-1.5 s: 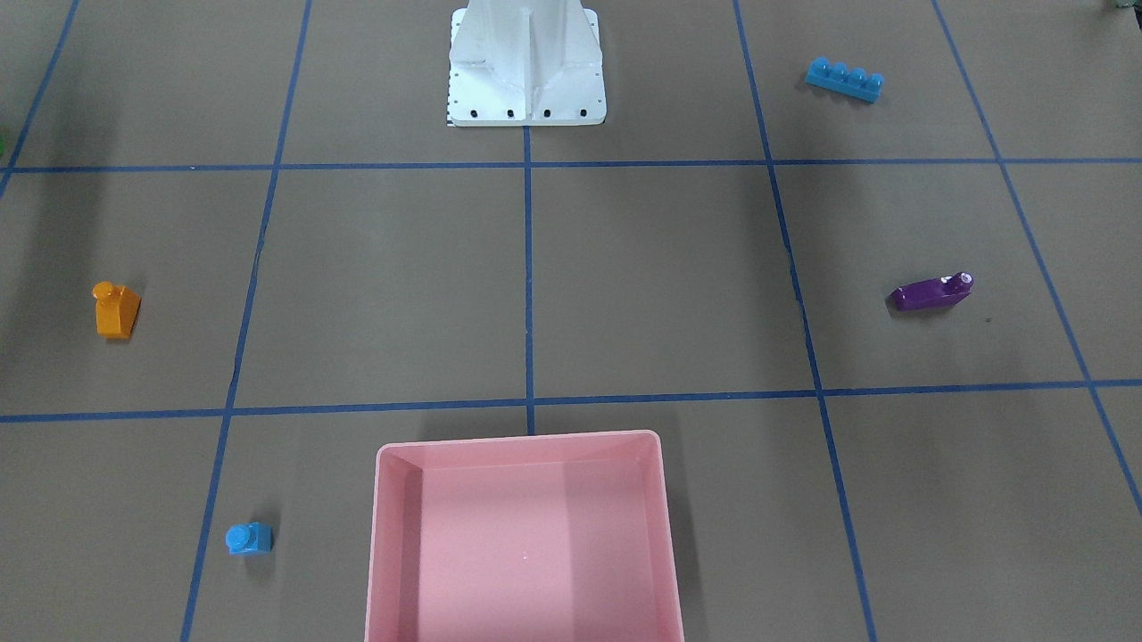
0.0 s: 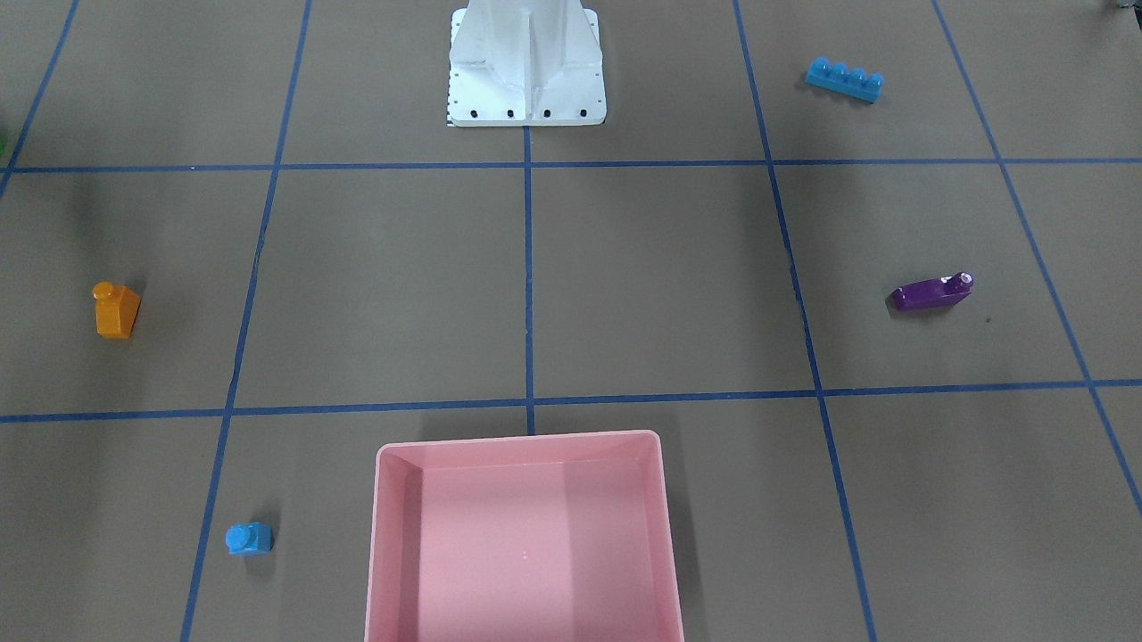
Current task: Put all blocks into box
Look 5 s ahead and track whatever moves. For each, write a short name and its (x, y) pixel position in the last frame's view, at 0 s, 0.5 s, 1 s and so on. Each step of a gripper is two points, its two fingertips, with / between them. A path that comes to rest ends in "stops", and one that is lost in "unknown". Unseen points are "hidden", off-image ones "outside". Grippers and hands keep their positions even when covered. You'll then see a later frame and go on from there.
orange block: (116, 310) (116, 310) (116, 310) (116, 312) (138, 342) (168, 385) (251, 447) (347, 513) (421, 555) (448, 544) (450, 540)
robot's left gripper: outside outside outside outside outside outside outside outside outside outside (1140, 265)/(1067, 237)
robot's right gripper: (25, 240)/outside (117, 290)/(50, 292) (139, 304)/(77, 304) (131, 308)/(107, 308) (134, 313)/(111, 314) (177, 366)/(151, 367) (293, 475)/(262, 474) (389, 543)/(356, 543) (439, 542)/(376, 542) (443, 543)/(356, 542) (370, 516)/(276, 509)

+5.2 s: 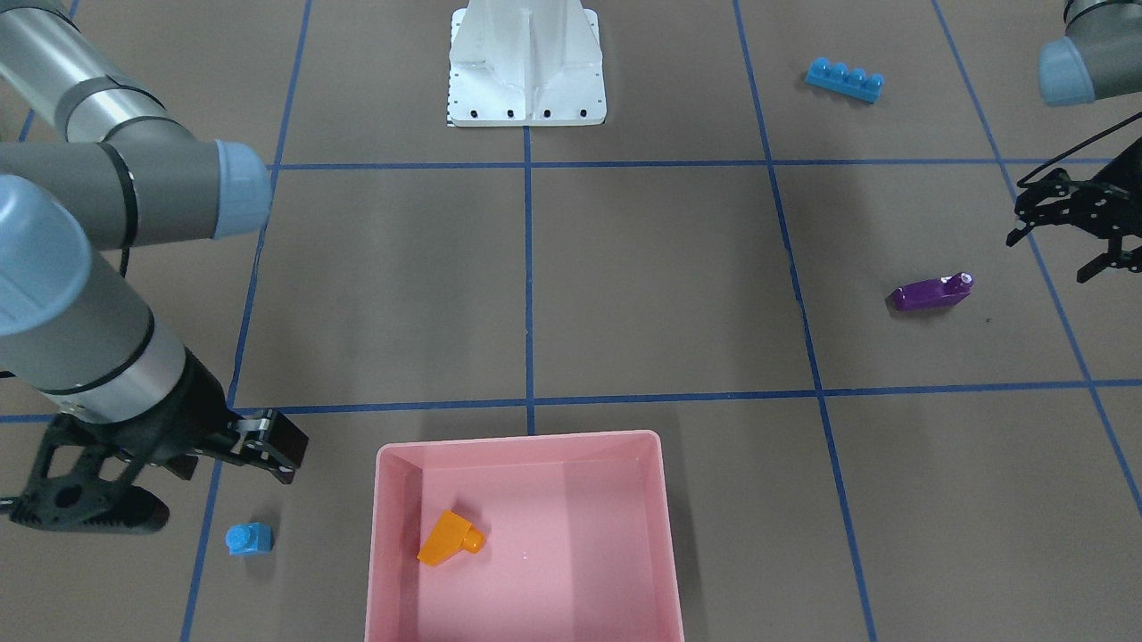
purple block: (931, 292) (931, 292) (931, 292) (931, 292) (931, 290) (929, 290) (889, 312) (849, 333) (800, 367) (731, 425) (662, 484)
robot's left gripper: (1076, 277)/(1011, 244) (1029, 300)/(975, 258) (1001, 295)/(958, 249) (969, 299)/(932, 253) (954, 310)/(921, 266) (941, 297)/(927, 280) (928, 292)/(907, 279) (869, 316)/(846, 309) (793, 378)/(765, 375) (720, 473)/(689, 477) (632, 498)/(601, 503)
robot's right gripper: (302, 482)/(210, 478) (148, 353)/(54, 359) (97, 290)/(4, 299) (81, 275)/outside (82, 273)/outside (83, 275)/outside (86, 290)/outside (98, 344)/(9, 354) (124, 399)/(35, 410) (145, 446)/(54, 457) (154, 487)/(65, 499)

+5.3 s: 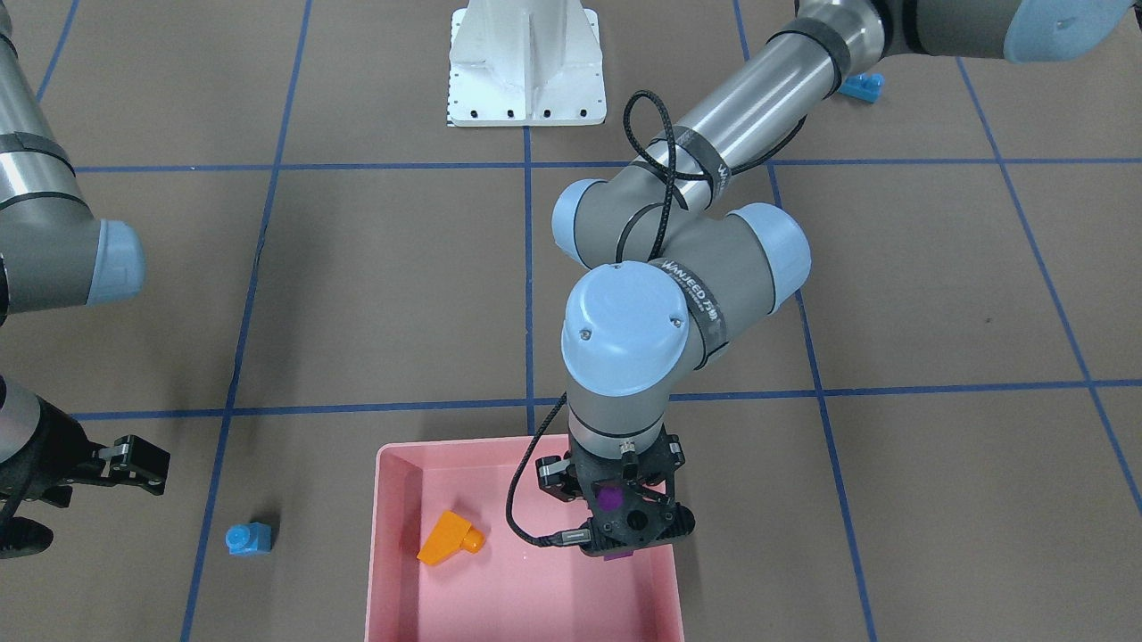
small blue block: (248, 539) (248, 539) (248, 539) (248, 539) (242, 544) (204, 579) (271, 565) (365, 537) (406, 519) (412, 507) (417, 495)
robot's left gripper: (626, 493)/(582, 496) (651, 478)/(571, 478) (654, 475)/(574, 474) (651, 472)/(571, 471) (650, 471)/(572, 470) (674, 446)/(596, 443) (751, 398)/(669, 389) (825, 387)/(743, 370) (828, 385)/(746, 369) (832, 385)/(750, 369) (887, 342)/(809, 327)
robot's right gripper: (166, 489)/(79, 502) (195, 510)/(109, 522) (254, 543)/(173, 553) (285, 552)/(211, 561) (269, 557)/(240, 560) (230, 588)/(199, 591) (289, 595)/(254, 592) (402, 556)/(370, 551) (431, 534)/(395, 530) (437, 530)/(353, 519) (366, 470)/(275, 461)

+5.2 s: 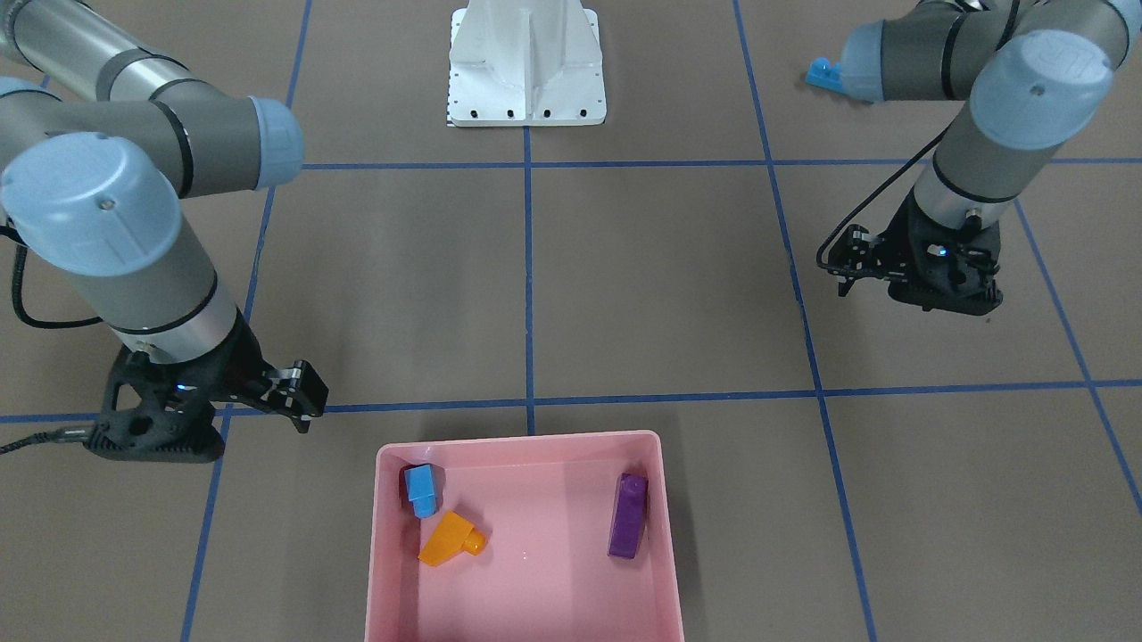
robot's left gripper: (917, 309)/(841, 295) (971, 238)/(898, 225) (953, 213)/(890, 191) (905, 172)/(856, 141) (893, 125)/(855, 88) (885, 107)/(856, 68) (879, 101)/(854, 62) stops
robot's right gripper: (315, 434)/(225, 430) (189, 335)/(101, 337) (130, 277)/(43, 280) (113, 250)/(26, 252) stops

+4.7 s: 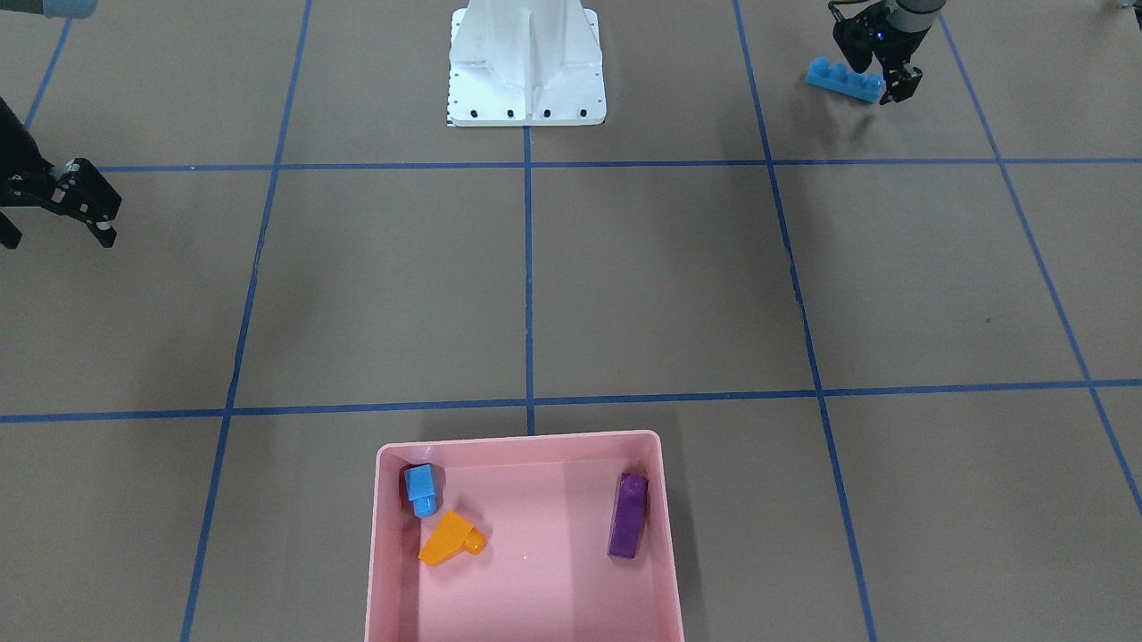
long blue block: (844, 78) (843, 78) (841, 82) (835, 91) (821, 97) (807, 103) (788, 117) (754, 160) (715, 222) (676, 286) (606, 409)
robot's left gripper: (878, 106)/(855, 68) (872, 103)/(852, 71) (869, 100)/(852, 73) (864, 95)/(855, 81) (858, 94)/(847, 81) (826, 91)/(811, 79) (794, 110)/(777, 100) (762, 149)/(742, 141) (708, 194)/(684, 189) (659, 292)/(632, 289) (608, 373)/(578, 373)
robot's right gripper: (110, 245)/(23, 247) (109, 245)/(21, 247) (109, 245)/(21, 247) (109, 244)/(21, 246) (109, 242)/(22, 245) (88, 237)/(0, 240) (36, 222)/outside outside outside stops

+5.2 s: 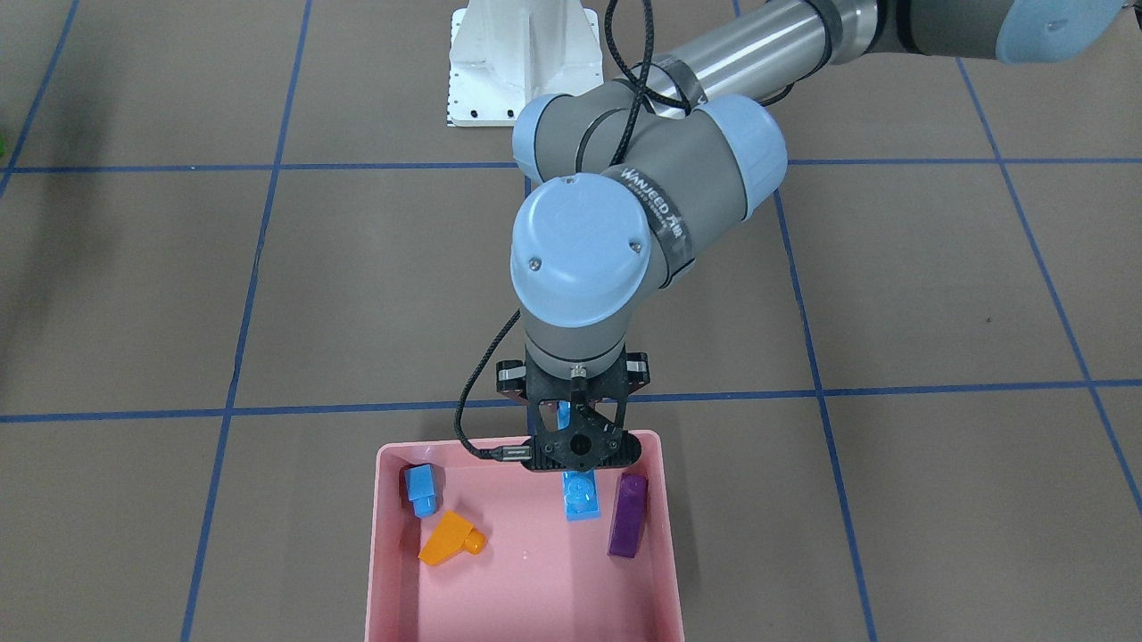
long blue block: (576, 462) (566, 497) (557, 529) stops
green block: (0, 141) (0, 141) (0, 141) (0, 141) (0, 141) (0, 141) (0, 142) (0, 144) (0, 147) (8, 173) (14, 194)
robot's left gripper: (591, 399)/(560, 401) (580, 454)/(550, 458) (578, 457)/(519, 463) (623, 428)/(541, 422) (793, 396)/(715, 377) (912, 394)/(833, 367) (926, 394)/(848, 365) (926, 393)/(848, 365) (925, 392)/(847, 364) (929, 380)/(851, 352) (1016, 368)/(932, 346)
robot's right gripper: outside outside outside outside outside (5, 134)/outside outside (12, 142)/outside (5, 148)/outside (18, 158)/outside (37, 226)/(12, 233)

